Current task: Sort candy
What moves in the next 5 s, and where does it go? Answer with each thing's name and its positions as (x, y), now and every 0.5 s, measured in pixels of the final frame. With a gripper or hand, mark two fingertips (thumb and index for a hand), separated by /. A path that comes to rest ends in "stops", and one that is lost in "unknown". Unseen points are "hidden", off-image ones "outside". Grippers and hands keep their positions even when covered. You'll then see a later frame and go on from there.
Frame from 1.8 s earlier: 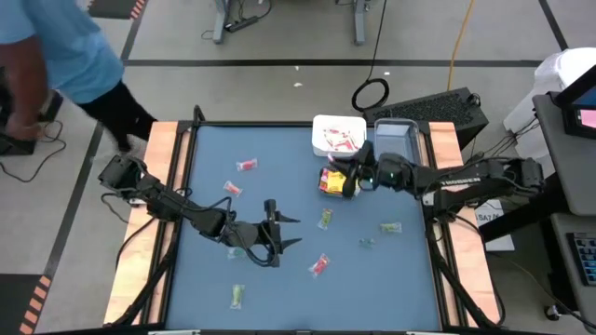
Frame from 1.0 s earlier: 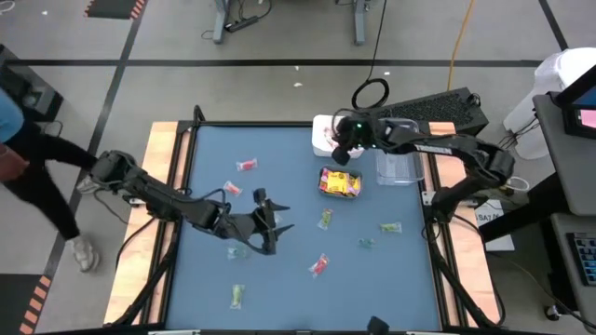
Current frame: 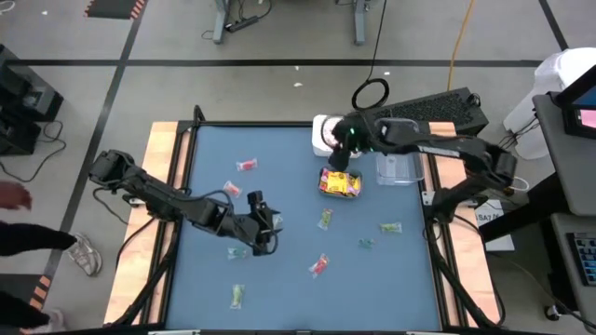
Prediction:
green wrapped candy: (276, 220) (274, 221) (274, 222) (274, 221) (278, 225) (281, 229) (281, 235) (282, 237) (285, 242) hidden hidden
hand on the left: outside outside outside (19, 194)/(33, 189) (21, 173)/(30, 172) (34, 129)/(44, 126) outside outside outside outside outside
hand on the right: (28, 195)/(30, 207) outside outside (19, 302)/(23, 311) (65, 198)/(79, 203) (96, 146)/(107, 150) (119, 149)/(127, 154) (80, 128)/(90, 136) outside outside outside
robot's left gripper: (280, 214)/(281, 229) (270, 215)/(273, 229) (269, 219)/(274, 232) (270, 218)/(276, 230) (274, 225)/(276, 229) (279, 230)/(280, 234) (281, 235)/(281, 239) (282, 238)/(282, 242) (279, 233)/(279, 246) (248, 201)/(253, 217) (235, 194)/(242, 208)
robot's right gripper: (330, 147)/(334, 139) (325, 221)/(325, 212) (318, 243)/(318, 233) (314, 244)/(314, 234) (314, 244)/(314, 234) (297, 247)/(297, 237) (281, 243)/(283, 226) (283, 239)/(283, 230) (284, 243)/(284, 239) (337, 202)/(337, 198) (384, 142)/(386, 139)

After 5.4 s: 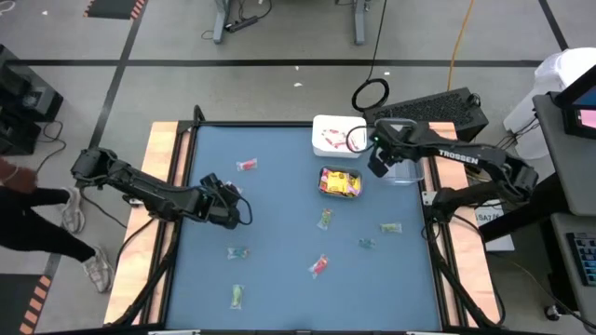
robot's left gripper: (229, 187)/(237, 201) (228, 191)/(235, 205) (229, 199)/(234, 214) (230, 196)/(234, 211) (231, 185)/(236, 197) (240, 199)/(244, 208) (236, 187)/(235, 199) (238, 187)/(236, 198) (238, 179)/(236, 190) (236, 182)/(232, 193) (232, 176)/(231, 186)
robot's right gripper: (386, 155)/(389, 153) (391, 157)/(394, 155) (395, 161)/(398, 159) (390, 164)/(399, 157) (356, 195)/(360, 184) (340, 228)/(341, 215) (326, 251)/(326, 237) (327, 256)/(326, 241) (328, 259)/(327, 244) stops

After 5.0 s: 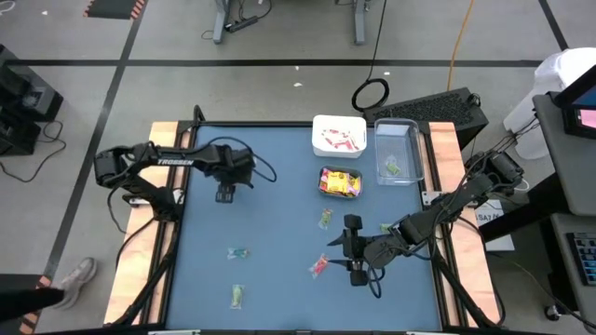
red wrapped candy: hidden (230, 172) hidden hidden hidden hidden (283, 202) (288, 211) (290, 214) (292, 215) (310, 201)
hand on the left: outside outside outside outside (85, 89)/(104, 92) (85, 91)/(96, 96) (84, 108)/(95, 112) outside outside outside outside
hand on the right: outside outside outside (95, 180)/(103, 189) (98, 149)/(108, 159) (75, 134)/(89, 143) outside outside outside outside outside
robot's left gripper: (232, 176)/(231, 186) (231, 167)/(233, 178) (228, 168)/(230, 182) (231, 179)/(232, 187) (239, 190)/(240, 193) (258, 191)/(258, 194) (286, 196)/(286, 200) (293, 212)/(292, 216) (294, 214)/(294, 218) (294, 214)/(293, 219) (294, 204)/(292, 219)
robot's right gripper: (329, 261)/(328, 246) (329, 261)/(328, 246) (329, 261)/(328, 246) (329, 261)/(328, 246) (327, 262)/(326, 248) (304, 252)/(305, 238) (289, 224)/(292, 211) (284, 219)/(288, 204) (284, 219)/(288, 204) (285, 215)/(287, 209) (288, 218)/(289, 214)

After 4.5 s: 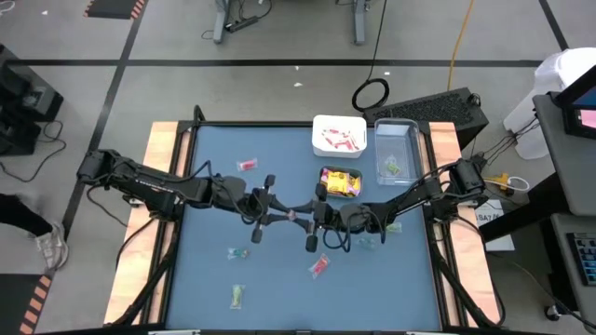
red wrapped candy: (292, 215) (310, 201) (328, 188) (386, 145) hidden hidden hidden hidden (386, 155) stops
robot's left gripper: (294, 214)/(293, 219) (294, 204)/(292, 219) (272, 174)/(277, 189) (252, 156)/(259, 168) (251, 157)/(258, 169) (249, 154)/(255, 166) (245, 160)/(250, 172) (246, 162)/(250, 174) (245, 156)/(249, 167) (245, 161)/(248, 172) (246, 165)/(248, 174)
robot's right gripper: (285, 215)/(287, 209) (288, 218)/(289, 214) (328, 195)/(329, 191) (387, 151)/(390, 149) (397, 152)/(401, 150) (399, 156)/(403, 154) (396, 163)/(399, 161) (394, 167)/(403, 161) (380, 175)/(390, 169) (353, 202)/(359, 190) (336, 227)/(340, 214)

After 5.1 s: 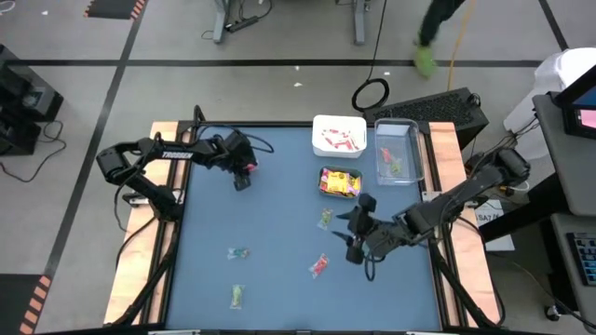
pink wrapped candy: (249, 167) (255, 177) (270, 188) (282, 208) (280, 224) (280, 225) (281, 226) (285, 228) (289, 231) (297, 216) (298, 209)
robot's left gripper: (247, 167)/(249, 173) (254, 176)/(254, 179) (267, 190)/(267, 193) (282, 209)/(281, 213) (280, 224)/(278, 228) (280, 224)/(279, 228) (280, 224)/(278, 228) (281, 222)/(277, 234) (280, 206)/(276, 227) stops
robot's right gripper: (333, 231)/(336, 217) (313, 235)/(316, 221) (300, 223)/(304, 210) (296, 222)/(299, 209) (290, 230)/(289, 217) (286, 232)/(283, 220) (278, 231)/(276, 224) (279, 230)/(278, 227) (288, 232)/(289, 229) (296, 216)/(297, 213) (298, 209)/(299, 207)

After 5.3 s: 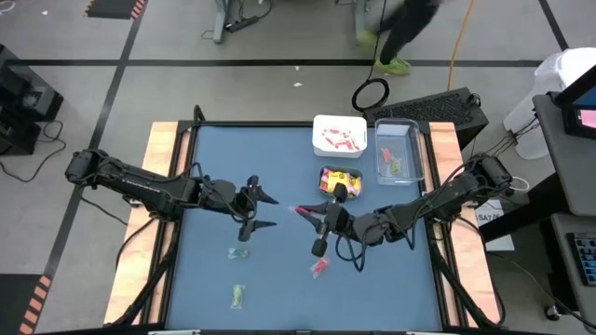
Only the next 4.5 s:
pink wrapped candy: (299, 210) (297, 208) (297, 209) (345, 169) (374, 144) hidden hidden hidden hidden (392, 164)
robot's left gripper: (278, 204)/(276, 224) (277, 214)/(273, 234) (276, 220)/(271, 240) (273, 218)/(269, 238) (264, 217)/(262, 236) (248, 220)/(248, 238) (246, 221)/(246, 240) (236, 230)/(236, 248) (235, 246)/(232, 265) (235, 248)/(234, 262)
robot's right gripper: (298, 210)/(299, 206) (298, 210)/(299, 207) (298, 211)/(299, 208) (341, 167)/(343, 165) (388, 137)/(391, 135) (394, 150)/(396, 149) (389, 157)/(395, 154) (367, 165)/(374, 159) (338, 211)/(343, 201) (328, 222)/(332, 211)

